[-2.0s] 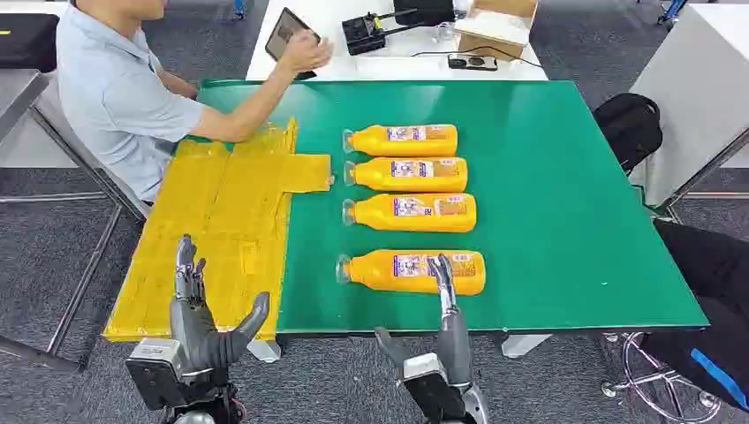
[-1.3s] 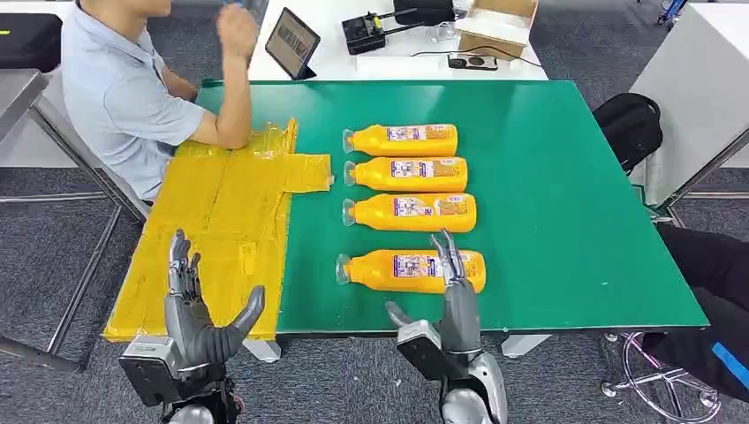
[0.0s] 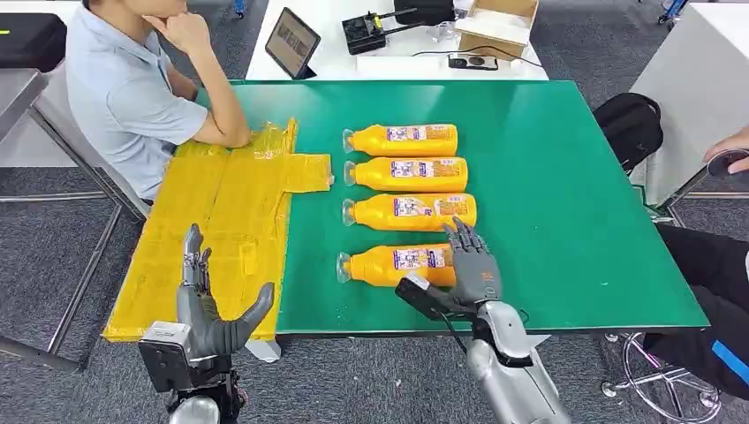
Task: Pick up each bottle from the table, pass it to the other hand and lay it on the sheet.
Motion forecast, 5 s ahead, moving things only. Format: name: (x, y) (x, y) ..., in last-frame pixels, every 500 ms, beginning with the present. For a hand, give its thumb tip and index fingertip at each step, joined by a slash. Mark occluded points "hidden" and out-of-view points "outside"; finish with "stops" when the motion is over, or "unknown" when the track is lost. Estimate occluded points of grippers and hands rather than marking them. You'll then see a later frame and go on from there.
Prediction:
orange juice bottle: (413, 265) (413, 262) (412, 252) (406, 249) (369, 285) (369, 249) (324, 264) (299, 285) (287, 296) (285, 300) (267, 282)
left robot hand: (269, 285)/(194, 226) (272, 283)/(197, 225) (273, 283)/(199, 225) (281, 283)/(212, 223) (298, 307)/(241, 249) (336, 326)/(289, 254) (342, 335)/(294, 267) (332, 322)/(285, 250) (327, 317)/(282, 249) (326, 316)/(284, 258) (307, 294)/(268, 245)
right robot hand: (415, 293)/(447, 226) (415, 288)/(437, 228) (419, 279)/(433, 233) (424, 272)/(434, 234) (390, 329)/(401, 272) (372, 293)/(398, 239) (342, 302)/(358, 245) (322, 322)/(326, 265) (311, 340)/(311, 273) (307, 357)/(309, 272) (351, 361)/(358, 269)
human hand on the left: (145, 18)/(176, 14) (144, 21)/(173, 16) (143, 28)/(173, 22) (145, 34)/(173, 29) (143, 28)/(173, 23) stops
human hand on the right: (729, 170)/(706, 158) (722, 175)/(705, 163) (715, 183)/(696, 173) (714, 180)/(689, 178) (740, 193)/(728, 187) (728, 232)/(709, 223) outside outside outside (744, 197)/(734, 183) outside

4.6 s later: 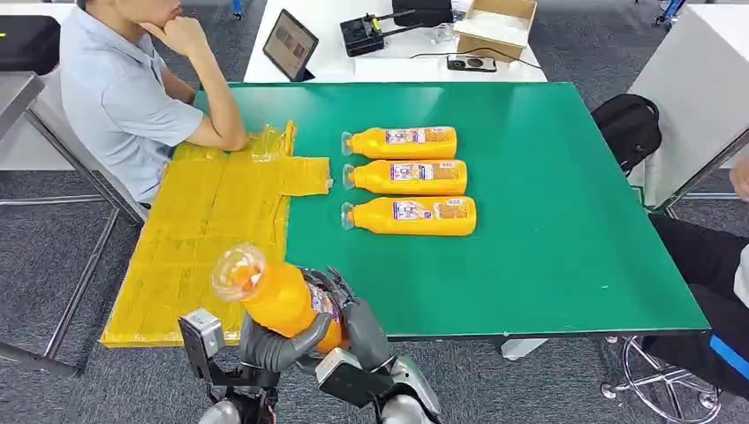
orange juice bottle: (284, 301) (263, 278) (242, 254) (220, 231) (206, 242) (204, 247) (206, 245) (206, 245) (206, 245) (206, 245) (229, 188)
orange juice bottle: (412, 214) (412, 214) (412, 214) (412, 214) (412, 214) (412, 214) (412, 214) (414, 232) (416, 257) (417, 276) (413, 271)
left robot hand: (325, 316)/(284, 260) (302, 288)/(264, 241) (279, 260)/(243, 222) (256, 232)/(222, 203) (247, 242)/(214, 212) (236, 261)/(220, 213) (240, 266)/(231, 205) (241, 235)/(209, 179) (247, 226)/(191, 174) (269, 278)/(205, 219) (283, 277)/(223, 215)
right robot hand: (307, 361)/(309, 272) (362, 361)/(370, 269) (417, 361)/(431, 265) (472, 361)/(491, 262) (477, 353)/(488, 260) (481, 346)/(486, 257) (482, 337)/(484, 254) (460, 338)/(484, 247) (439, 334)/(481, 244) (441, 314)/(473, 251) (436, 305)/(461, 240)
human hand on the left: (140, 23)/(171, 20) (143, 23)/(173, 19) (145, 23)/(176, 18) (147, 22)/(178, 18) (147, 22)/(178, 18) (150, 24)/(181, 19) (228, 31)/(249, 37) (321, 137)/(324, 155) (344, 234)/(340, 260) (295, 223)/(304, 255) (299, 170)/(307, 197)
human hand on the right: (744, 197)/(734, 183) outside outside outside outside outside (731, 170)/(719, 150) (734, 145)/(719, 126) (724, 123)/(705, 108) (692, 134)/(669, 124) (683, 142)/(664, 133)
human hand with red bracelet: outside outside outside (609, 206)/(591, 212) (598, 220)/(580, 227) (614, 209)/(596, 216) (657, 171)/(638, 183) outside outside outside outside

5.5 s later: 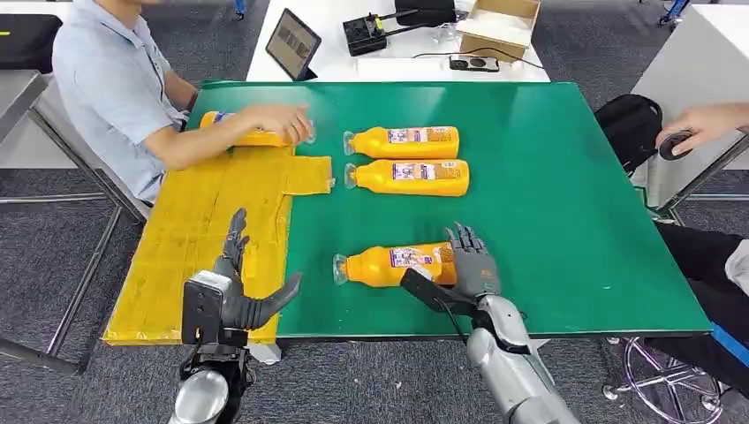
orange juice bottle: (410, 265) (404, 255) (401, 247) (400, 243) (388, 245) (375, 241) (292, 262) (279, 283) (288, 289) (263, 267) (211, 230)
left robot hand: (298, 276)/(242, 211) (301, 273)/(250, 215) (299, 269)/(251, 216) (291, 266)/(243, 213) (295, 293)/(244, 235) (331, 337)/(288, 260) (337, 320)/(284, 262) (323, 307)/(283, 235) (320, 304)/(283, 240) (293, 278)/(256, 233) (248, 237)/(196, 210)
right robot hand: (431, 295)/(448, 230) (428, 281)/(441, 226) (430, 269)/(438, 228) (430, 271)/(438, 231) (410, 294)/(425, 246) (393, 290)/(416, 237) (328, 305)/(341, 244) (322, 332)/(326, 266) (319, 338)/(326, 274) (344, 344)/(347, 270) (389, 330)/(389, 266)
human hand on the left: (304, 114)/(310, 136) (313, 148)/(318, 156) (316, 153)/(322, 161) stops
human hand on the right: (674, 151)/(658, 142) (677, 143)/(660, 135) (686, 130)/(668, 127) (715, 111)/(692, 118) (739, 130)/(725, 133) (747, 176)/(741, 164) outside (739, 232)/(727, 213) (737, 226)/(724, 209) (732, 191)/(710, 185) (726, 152)/(698, 162)

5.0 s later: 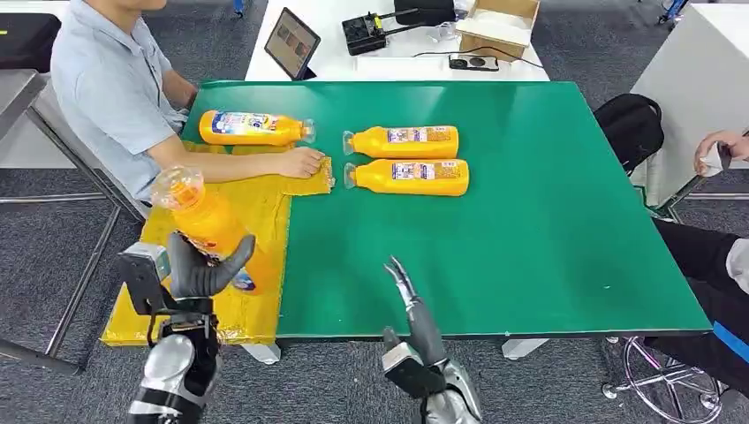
orange juice bottle: (213, 231) (199, 224) (233, 239) (238, 242) (245, 241) (248, 240) (248, 240) (247, 223) (243, 156) stops
orange juice bottle: (408, 176) (408, 176) (408, 176) (408, 176) (408, 176) (416, 230) (421, 268) (420, 271) (419, 268) (416, 258) (418, 261)
left robot hand: (250, 238)/(199, 211) (232, 232)/(183, 201) (263, 253)/(250, 210) (265, 261)/(261, 216) (276, 268)/(280, 209) (292, 240)/(282, 173) (261, 234)/(207, 173) (213, 255)/(118, 202) (230, 253)/(143, 197) (240, 235)/(157, 181) (245, 238)/(168, 183)
right robot hand: (387, 330)/(387, 266) (403, 334)/(401, 271) (396, 338)/(387, 275) (393, 337)/(384, 274) (396, 331)/(388, 270) (400, 327)/(396, 266) (414, 320)/(428, 260) (435, 308)/(469, 250) (443, 296)/(471, 234) (408, 293)/(417, 227) (398, 293)/(406, 228)
human hand on the left: (318, 151)/(324, 158) (318, 151)/(324, 158) (318, 151)/(324, 158) (324, 152)/(329, 161) (353, 157)/(351, 175) (369, 207)/(363, 232) (343, 237)/(334, 260) (300, 219)/(292, 236) (289, 161)/(285, 174) (295, 195)/(299, 202) (298, 196)/(303, 203)
human hand on the right: (726, 152)/(698, 162) (734, 155)/(704, 164) (737, 158)/(706, 166) (735, 159)/(705, 166) (735, 159)/(705, 167) (741, 134)/(722, 136) (719, 120)/(706, 113) (683, 129)/(665, 117) (674, 159)/(652, 148) (687, 181)/(666, 166) (706, 168)/(684, 153)
human hand with red bracelet: outside (693, 230)/(674, 237) (668, 224)/(649, 231) (681, 218)/(664, 225) (728, 196)/(717, 203) outside outside outside outside outside outside

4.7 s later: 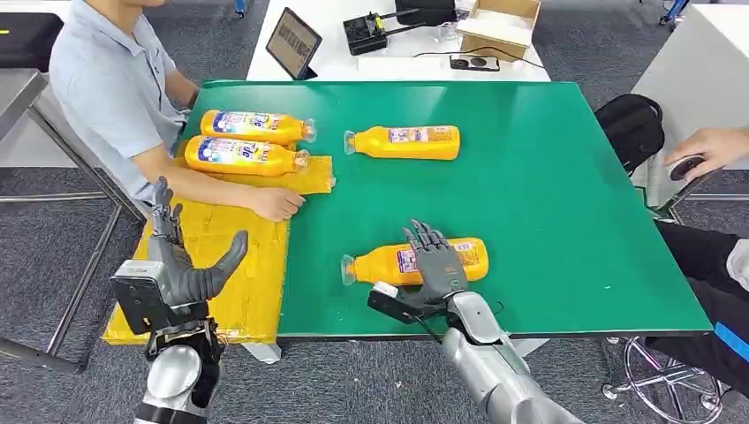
orange juice bottle: (418, 261) (418, 261) (418, 261) (418, 261) (433, 263) (444, 264) (445, 265) (436, 262) (399, 250) (339, 257) (308, 273)
left robot hand: (243, 233)/(161, 179) (246, 242)/(172, 186) (248, 250)/(181, 196) (245, 253)/(177, 199) (245, 258)/(178, 203) (246, 264)/(182, 210) (254, 275)/(196, 223) (287, 307)/(242, 246) (315, 325)/(277, 253) (324, 320)/(287, 253) (323, 309)/(283, 239)
right robot hand: (400, 295)/(405, 230) (396, 292)/(406, 228) (396, 294)/(406, 229) (396, 292)/(408, 231) (413, 290)/(426, 237) (433, 289)/(441, 242) (445, 291)/(448, 244) (430, 290)/(453, 245) (396, 280)/(419, 231) (350, 290)/(357, 234) (334, 307)/(328, 250)
human hand on the right: (686, 177)/(665, 162) (720, 162)/(697, 147) (722, 160)/(699, 145) (718, 148)/(701, 132) (717, 137)/(700, 125) (724, 122)/(702, 118) (738, 109)/(714, 113) (741, 142)/(728, 134) (740, 195)/(727, 178) (741, 225)/(730, 207) (746, 227)/(739, 212)

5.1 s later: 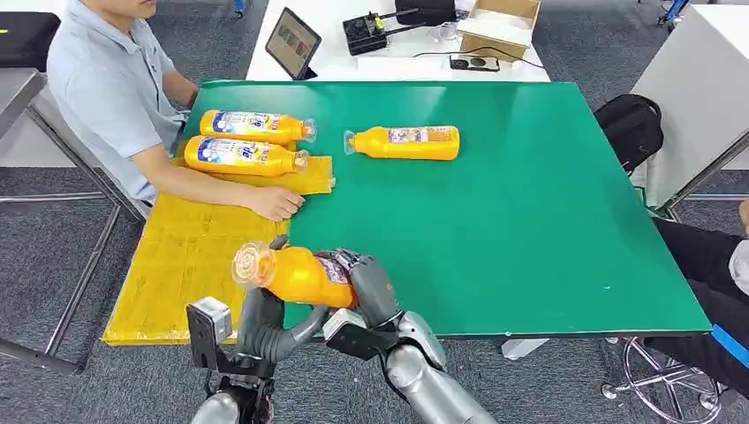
orange juice bottle: (302, 276) (298, 271) (296, 270) (288, 266) (257, 241) (247, 212) (244, 220) (242, 227) (252, 226) stops
orange juice bottle: (404, 142) (404, 142) (404, 142) (404, 142) (404, 142) (404, 142) (404, 142) (404, 142) (405, 145) (413, 164) (421, 260)
left robot hand: (323, 307)/(282, 237) (327, 298)/(287, 235) (323, 288)/(286, 239) (313, 281)/(272, 239) (281, 252)/(234, 220) (272, 227)/(236, 185) (274, 236)/(255, 194) (278, 248)/(274, 204) (297, 259)/(303, 195) (343, 219)/(310, 150) (296, 265)/(242, 217)
right robot hand: (331, 310)/(322, 253) (329, 308)/(317, 248) (323, 313)/(314, 247) (311, 325)/(318, 250) (323, 323)/(326, 239) (336, 306)/(346, 218) (339, 306)/(347, 213) (347, 299)/(356, 206) (366, 293)/(381, 201) (423, 281)/(466, 189) (461, 314)/(503, 241)
human hand on the left: (297, 196)/(302, 203) (297, 196)/(302, 203) (297, 196)/(302, 203) (299, 195)/(302, 205) (311, 187)/(307, 201) (321, 157)/(318, 171) (319, 130)/(322, 138) (319, 123)/(325, 131) (340, 135)/(343, 146) (377, 163)/(367, 180) (367, 245)/(358, 266)
human hand on the right: (747, 227)/(741, 213) outside (743, 234)/(734, 219) (733, 209)/(718, 201) (735, 181)/(722, 176) (747, 165)/(741, 158) (747, 160)/(742, 153) (745, 162)/(738, 155) (744, 170)/(737, 159) outside outside
human hand with red bracelet: outside outside outside outside outside (733, 250)/(720, 259) (701, 236)/(684, 245) (701, 217)/(685, 225) (744, 187)/(733, 194) outside outside

